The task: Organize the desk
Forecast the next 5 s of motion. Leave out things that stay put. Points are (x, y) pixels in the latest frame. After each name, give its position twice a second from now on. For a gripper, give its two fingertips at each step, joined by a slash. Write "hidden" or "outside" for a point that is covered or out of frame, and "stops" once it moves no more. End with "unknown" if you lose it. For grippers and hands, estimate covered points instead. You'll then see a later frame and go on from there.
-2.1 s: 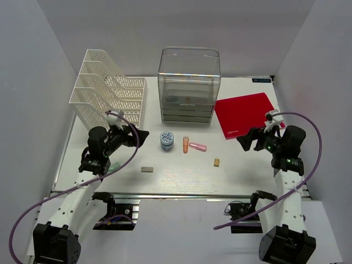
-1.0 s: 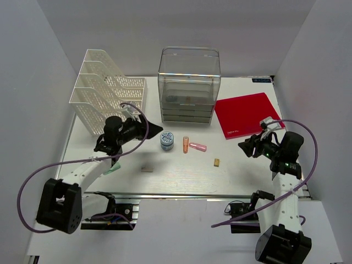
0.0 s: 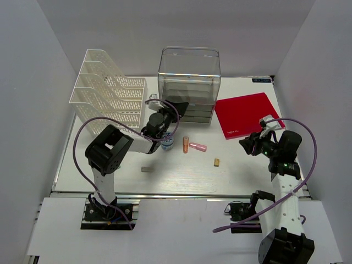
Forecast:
clear plastic drawer organizer with lid: (189, 85) (189, 85) (189, 85) (188, 85) (189, 84) (192, 82) (193, 80) (193, 79) stops
robot's left gripper: (183, 106)/(187, 102) (183, 104)/(186, 102) (185, 103)/(185, 102) (184, 104)/(185, 104) (185, 103)/(185, 102) (188, 95)/(189, 95) (190, 92)/(191, 92) (189, 92)/(189, 92) (187, 88)/(187, 88) stops
robot's right gripper: (240, 140)/(245, 138) (239, 140)/(245, 138) (240, 140)/(245, 138) (240, 140)/(245, 138) (238, 142)/(244, 139) (219, 152)/(225, 141) (190, 152)/(194, 138) (169, 151)/(175, 137) (163, 147)/(170, 134) (162, 146)/(168, 136) (179, 147)/(184, 135)

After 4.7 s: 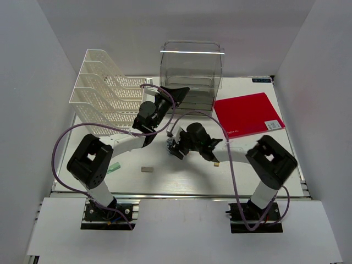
blue patterned jar: (173, 145) hidden (195, 107) (196, 100) (198, 87) (201, 81) hidden (207, 85) stops
robot's left gripper: (187, 88)/(187, 87) (187, 87)/(187, 86) (187, 82)/(188, 82) (188, 81)/(189, 80) (188, 81)/(189, 81) (188, 81)/(189, 81) (188, 81)/(189, 81) (189, 80)/(189, 80) (188, 85)/(189, 84) (186, 98)/(186, 97) (180, 119)/(186, 113)
robot's right gripper: (170, 151)/(175, 140) (188, 137)/(193, 125) (194, 120)/(197, 109) (194, 105)/(198, 95) (196, 92)/(199, 83) (201, 88)/(204, 79) (201, 88)/(205, 76) (202, 98)/(205, 88) (202, 126)/(202, 126) (215, 128)/(215, 128) (220, 131)/(221, 130)

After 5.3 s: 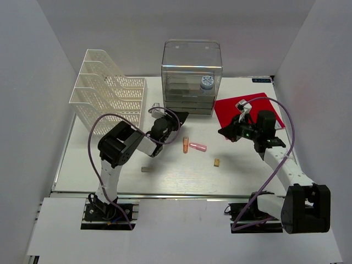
clear plastic drawer organizer with lid: (192, 77) (192, 77) (192, 77) (192, 77) (192, 76) (192, 77) (190, 79) (191, 80) (193, 83) (193, 86) (193, 87)
robot's left gripper: (184, 116)/(188, 112) (185, 107)/(188, 104) (186, 103)/(188, 100) (186, 104)/(188, 102) (187, 102)/(187, 102) (186, 105)/(186, 105) (184, 113)/(185, 112) (188, 113)/(188, 113) (192, 119)/(192, 118) (191, 122)/(191, 122) (188, 133)/(192, 127)
robot's right gripper: (218, 130)/(218, 130) (221, 129)/(221, 129) (222, 129)/(222, 129) (223, 128)/(223, 128) (223, 128)/(223, 128) (224, 128)/(224, 128) (224, 128)/(224, 128) (225, 129)/(225, 129) (226, 128)/(226, 128) (226, 129)/(227, 128) (223, 133)/(228, 129)

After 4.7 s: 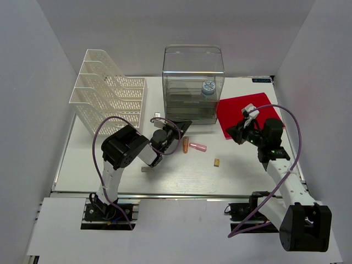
pink highlighter: (198, 147) (198, 147) (198, 147) (198, 147) (198, 147) (200, 150) (199, 126) hidden (200, 117) stops
robot's left gripper: (191, 122)/(191, 122) (186, 137)/(190, 130) (185, 130)/(185, 130) (152, 131)/(168, 138) (145, 131)/(161, 140) (144, 132)/(161, 141) (145, 132)/(161, 141) (145, 133)/(161, 142) (146, 133)/(163, 143) (168, 145)/(169, 146) (180, 148)/(193, 152)
robot's right gripper: (226, 129)/(227, 128) (222, 135)/(227, 131) (219, 145)/(219, 145) (203, 156)/(208, 145) (198, 149)/(203, 139) (201, 151)/(202, 147) (202, 129)/(203, 124) (204, 112)/(205, 107) (202, 114)/(204, 106) (203, 114)/(203, 114) (219, 134)/(225, 130)

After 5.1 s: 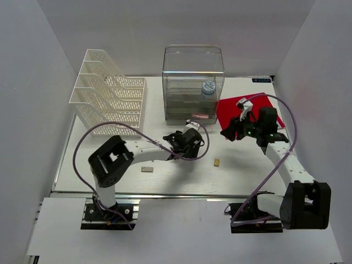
robot's left gripper: (180, 148)/(193, 152) (182, 145)/(190, 147) (183, 148)/(187, 150) (188, 123)/(190, 128) (185, 110)/(186, 115) (182, 102)/(186, 110) (137, 130)/(155, 126) (115, 152)/(118, 146) (118, 170)/(119, 155) (114, 173)/(113, 156) (111, 175)/(110, 160)
robot's right gripper: (220, 132)/(227, 128) (223, 130)/(229, 126) (227, 130)/(231, 126) (228, 129)/(232, 125) stops

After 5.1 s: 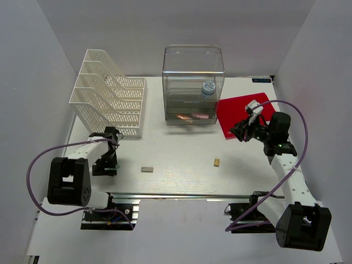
green highlighter: (112, 168) (117, 162) (123, 158) hidden hidden hidden (188, 112) (188, 112) (188, 112) hidden hidden
robot's left gripper: (111, 175)/(111, 161) (112, 167)/(113, 163) (132, 148)/(135, 145) (160, 122)/(162, 123) (179, 105)/(182, 110) (181, 104)/(184, 108) (181, 104)/(185, 108) (167, 117)/(177, 127) (151, 125)/(165, 136) stops
robot's right gripper: (230, 128)/(234, 124) (230, 128)/(234, 124) (230, 128)/(234, 124) (230, 129)/(235, 126) (231, 129)/(236, 126) (232, 129)/(237, 126) (231, 131)/(235, 128) (220, 144)/(220, 144) (205, 125)/(205, 125) (203, 112)/(203, 112) (199, 116)/(200, 115)

